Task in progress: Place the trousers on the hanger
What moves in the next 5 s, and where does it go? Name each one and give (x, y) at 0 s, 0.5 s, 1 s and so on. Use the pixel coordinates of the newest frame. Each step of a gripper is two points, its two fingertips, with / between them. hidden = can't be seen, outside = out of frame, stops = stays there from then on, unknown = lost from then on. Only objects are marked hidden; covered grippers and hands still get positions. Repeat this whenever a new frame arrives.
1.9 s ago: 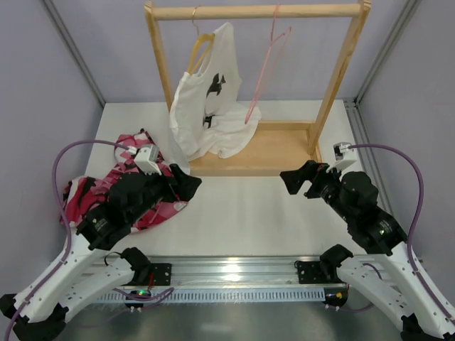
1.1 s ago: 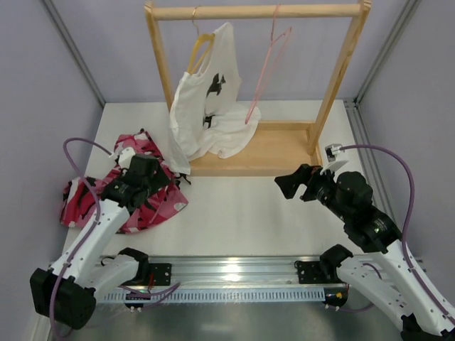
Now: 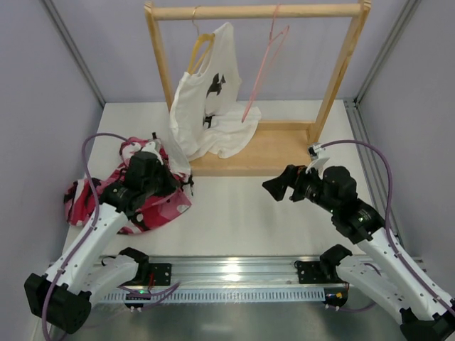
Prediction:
pink camouflage trousers: (132, 191) (170, 216) (177, 220) (179, 221) (179, 220) (179, 220) (179, 220) (199, 213) (209, 226) (209, 229) (209, 225)
robot's left gripper: (180, 184)/(180, 184) (228, 213)/(228, 213) (217, 204)/(235, 205) (164, 196)/(183, 185) (150, 198)/(169, 182) (171, 188)/(172, 187) (178, 185)/(178, 185) (208, 183)/(208, 183) (249, 211)/(249, 211) (236, 221)/(236, 221) (222, 223)/(231, 222)
robot's right gripper: (263, 183)/(282, 180) (253, 192)/(271, 192) (244, 195)/(261, 196) (228, 201)/(241, 202) (241, 195)/(241, 195) (254, 199)/(272, 200) (230, 197)/(240, 198) (275, 190)/(276, 190) (262, 190)/(281, 188) (239, 196)/(250, 188) (231, 200)/(240, 193)

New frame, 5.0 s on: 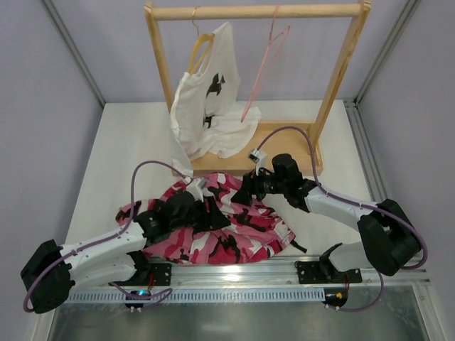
pink camouflage trousers: (209, 224) (213, 222) (210, 227) (209, 227) (211, 227) (221, 222) (244, 216) (250, 213) stops
robot's left gripper: (220, 222)/(230, 222) (186, 207)/(203, 200) (199, 205)/(217, 199) (211, 216)/(212, 215) (210, 216)/(211, 216) (200, 210)/(215, 204) (161, 196)/(179, 182) (171, 200)/(186, 187) (185, 195)/(186, 195) (173, 188)/(190, 182) (187, 188)/(187, 188)
robot's right gripper: (232, 199)/(240, 192) (242, 183)/(257, 180) (229, 222)/(243, 216) (233, 217)/(248, 209) (230, 203)/(240, 193) (258, 180)/(258, 180) (306, 179)/(306, 179) (302, 182)/(302, 182) (296, 183)/(296, 183) (294, 183)/(294, 183) (292, 184)/(292, 184)

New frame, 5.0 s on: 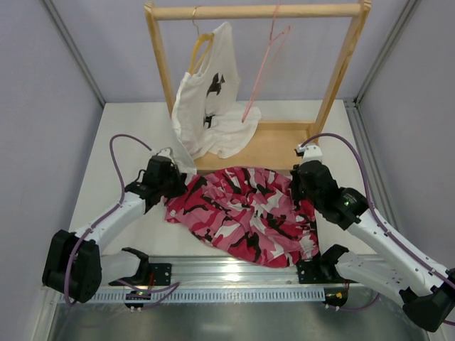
pink camouflage trousers: (250, 213) (253, 214) (257, 217) (256, 217) (255, 218) (253, 217) (251, 213) (250, 207) (249, 204) stops
robot's left gripper: (187, 188)/(187, 188) (211, 207)/(211, 207) (229, 239)/(240, 243) (201, 200)/(226, 201) (190, 210)/(214, 211) (200, 206)/(200, 206) (206, 197)/(207, 197) (155, 167)/(155, 167) (154, 191)/(156, 191) (146, 194)/(169, 183) (153, 195)/(164, 190)
robot's right gripper: (292, 184)/(292, 184) (291, 182)/(291, 182) (294, 179)/(294, 179) (292, 179)/(292, 179) (290, 180)/(290, 180) (286, 181)/(286, 181) (287, 181)/(287, 181) (314, 161)/(314, 161) (333, 166)/(333, 166) (327, 169)/(327, 169) (317, 169)/(317, 169)

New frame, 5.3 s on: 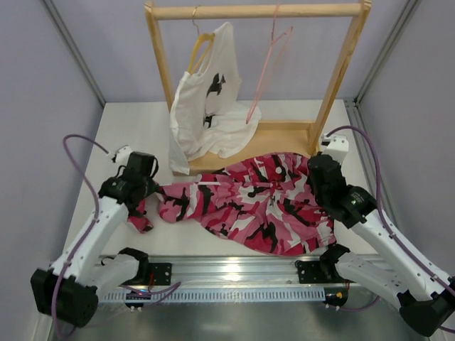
robot's left gripper: (147, 187)/(147, 187) (139, 204)/(153, 190) (138, 187)/(151, 171) (166, 198)/(166, 197) (192, 204)/(193, 204) (178, 184)/(194, 179) (217, 184)/(232, 179) (227, 184)/(241, 174) (230, 189)/(240, 181) (231, 187)/(231, 187) (215, 177)/(217, 176)
robot's right gripper: (317, 168)/(317, 168) (314, 166)/(314, 166) (308, 168)/(308, 168) (303, 169)/(303, 169) (302, 169)/(302, 169) (301, 170)/(301, 170) (300, 171)/(300, 171) (300, 176)/(300, 176) (300, 176)/(300, 176) (301, 177)/(301, 177) (306, 174)/(306, 174)

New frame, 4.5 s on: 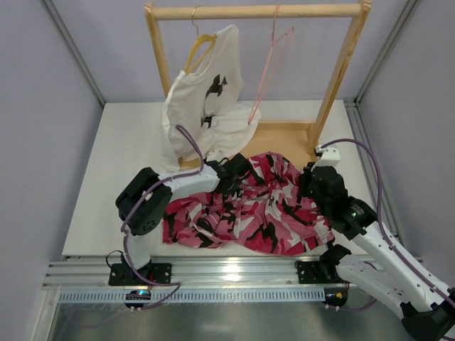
pink camouflage trousers: (252, 207) (251, 207) (251, 207) (249, 207) (247, 207) (249, 209) (255, 211) (257, 211) (257, 211) (243, 206) (225, 201)
robot's left gripper: (231, 187)/(231, 187) (215, 177)/(217, 176) (224, 187)/(235, 180) (231, 185)/(234, 182) (226, 181)/(226, 181) (183, 178)/(183, 178) (214, 215)/(215, 215) (188, 194)/(210, 184) (191, 202)/(207, 190) (185, 189)/(186, 188) (160, 203)/(165, 199)
robot's right gripper: (301, 177)/(301, 177) (306, 174)/(306, 174) (304, 175)/(304, 175) (303, 176)/(303, 176) (314, 172)/(314, 172) (336, 165)/(336, 165) (342, 164)/(342, 164) (341, 162)/(341, 162) (335, 162)/(335, 162) (332, 162)/(332, 162) (316, 163)/(317, 163)

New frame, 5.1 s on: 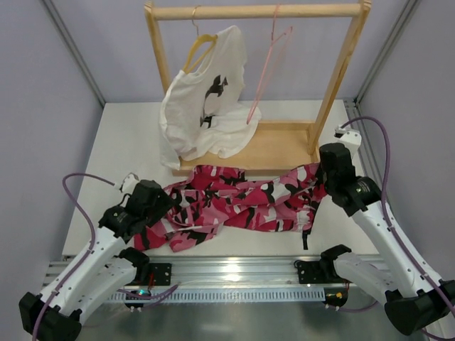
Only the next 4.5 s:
robot's left gripper: (160, 213)/(173, 200) (158, 178)/(177, 167) (185, 178)/(206, 181) (186, 179)/(200, 184) (182, 185)/(196, 190) (183, 188)/(190, 190) (150, 176)/(151, 176) (128, 171)/(131, 170) (111, 169)/(111, 168) (125, 194)/(125, 193)
robot's right gripper: (326, 166)/(326, 166) (334, 168)/(334, 168) (331, 167)/(331, 167) (332, 167)/(332, 167) (332, 167)/(332, 167) (332, 168)/(332, 168) (343, 169)/(343, 169) (352, 167)/(352, 168) (339, 165)/(339, 165) (337, 166)/(337, 166)

